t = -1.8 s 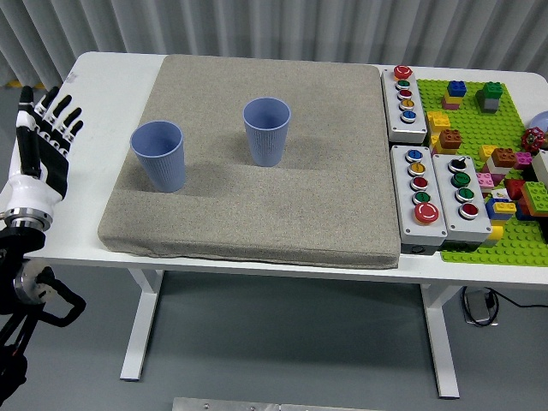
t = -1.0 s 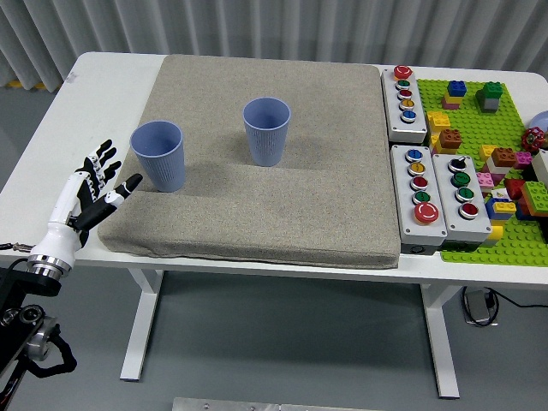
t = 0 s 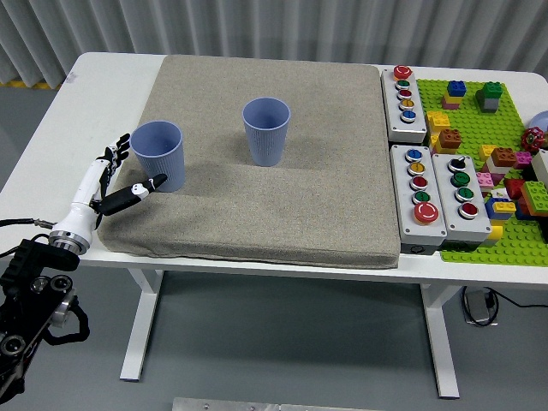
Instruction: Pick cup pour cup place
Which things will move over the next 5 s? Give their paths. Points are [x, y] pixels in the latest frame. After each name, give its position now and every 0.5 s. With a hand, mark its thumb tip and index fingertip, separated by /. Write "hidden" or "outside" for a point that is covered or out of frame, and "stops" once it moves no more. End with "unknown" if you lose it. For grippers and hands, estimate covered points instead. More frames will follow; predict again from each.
left robot hand: [164, 176]/[128, 136] [174, 177]/[137, 137] [181, 171]/[146, 133] [188, 166]/[152, 128] [188, 162]/[152, 124] [188, 159]/[154, 123] [189, 160]/[163, 133] [189, 160]/[165, 136] [191, 160]/[167, 137] [192, 160]/[168, 137] [196, 152]/[171, 127]

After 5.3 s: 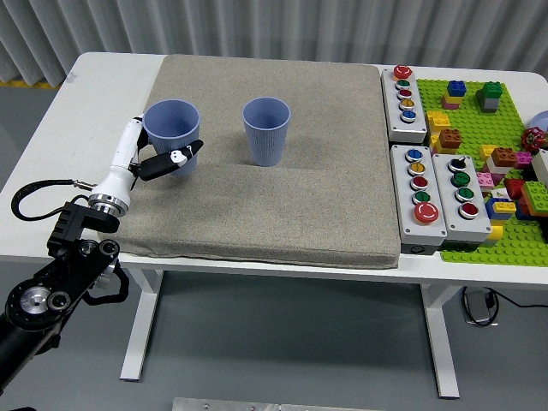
blue ribbed plastic cup: [173, 136] [185, 123] [190, 100] [197, 93] [204, 90] [205, 89] [209, 86] [214, 83] [217, 78] stops
left robot hand: [201, 142]/[176, 115] [210, 135]/[190, 100] [214, 119]/[196, 78] [220, 120]/[205, 73] [225, 118]/[213, 71] [225, 118]/[216, 70] [227, 116]/[220, 66] [230, 114]/[225, 62] [231, 109]/[228, 57] stops

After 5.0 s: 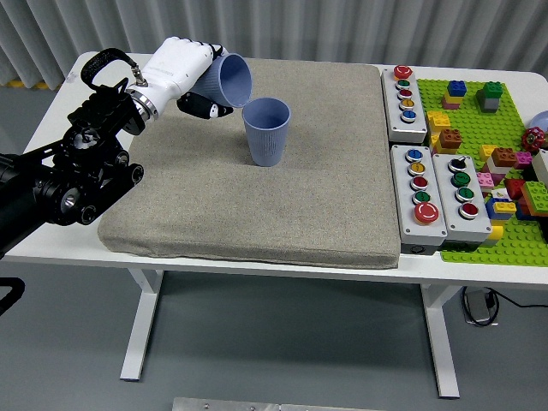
blue ribbed plastic cup: [220, 79] [222, 81] [228, 82] [230, 86] [231, 80] [233, 78] [235, 74] [236, 66] [238, 66] [242, 71] [243, 75]
left robot hand: [231, 110]/[231, 57] [232, 112]/[233, 58] [236, 113]/[238, 58] [238, 116]/[241, 61] [238, 111]/[242, 56] [239, 108]/[245, 53] [240, 104]/[247, 49] [239, 95]/[248, 40] [240, 95]/[250, 40] [241, 99]/[253, 45] [240, 103]/[255, 49]

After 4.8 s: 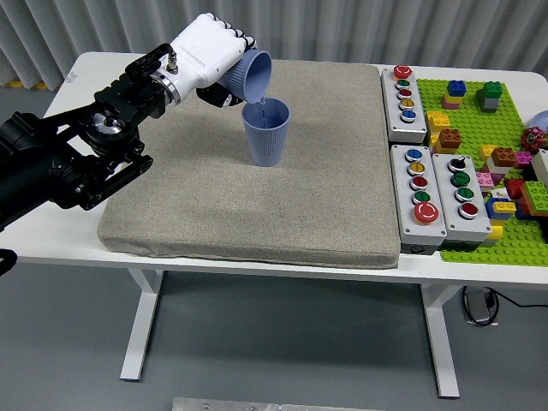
blue ribbed plastic cup: [244, 74] [241, 78] [242, 79] [236, 69] [196, 23] [161, 32] [143, 80] [128, 120] [142, 141] [161, 159] [170, 166]
left robot hand: [241, 101]/[256, 47] [237, 105]/[253, 52] [239, 104]/[254, 52] [237, 94]/[246, 44] [219, 43]/[198, 7] [192, 44]/[159, 13] [175, 92]/[140, 61] [159, 127]/[123, 101] [173, 143]/[136, 122] [192, 159]/[155, 140] [200, 167]/[164, 147]

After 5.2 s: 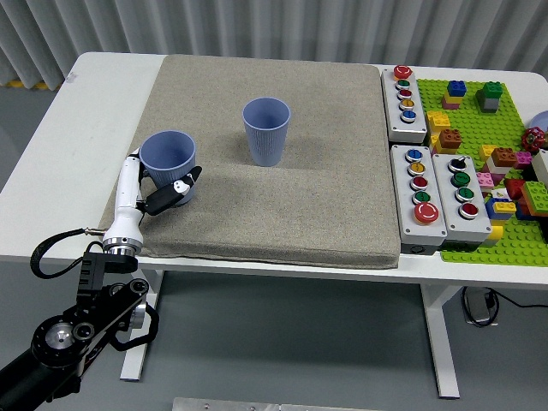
left robot hand: [200, 169]/[164, 148] [197, 170]/[161, 150] [198, 173]/[162, 152] [198, 177]/[164, 156] [204, 181]/[170, 157] [205, 182]/[165, 140] [193, 184]/[155, 144] [177, 188]/[136, 141] [126, 131]/[93, 92] [36, 39]/[27, 23] [0, 20]/[1, 12]

